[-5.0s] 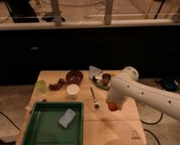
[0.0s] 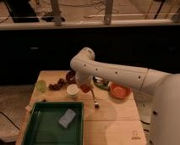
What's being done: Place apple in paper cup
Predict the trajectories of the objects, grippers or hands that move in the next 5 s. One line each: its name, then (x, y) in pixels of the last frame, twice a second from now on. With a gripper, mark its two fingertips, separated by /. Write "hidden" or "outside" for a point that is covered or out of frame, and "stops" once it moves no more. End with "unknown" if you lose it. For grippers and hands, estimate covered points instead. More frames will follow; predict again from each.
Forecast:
red apple: (85, 88) (85, 87) (84, 87) (83, 87) (83, 86) (82, 86) (81, 86) (80, 85) (80, 85) (79, 84) (78, 84)
robot's right gripper: (83, 89)/(82, 89) (81, 88)/(80, 88) (79, 88)/(77, 88) (77, 88)/(76, 88) (76, 88)/(74, 88) (75, 88)/(74, 88) (74, 88)/(73, 88) (74, 87)/(73, 87) (75, 87)/(74, 87) (76, 87)/(74, 87) (77, 87)/(75, 87)

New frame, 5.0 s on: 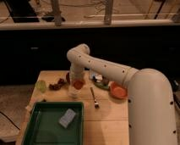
robot's right gripper: (77, 87)/(75, 87) (77, 86)/(75, 86) (78, 86)/(76, 86) (79, 86)/(76, 86) (79, 85)/(77, 86) (79, 85)/(77, 86) stops

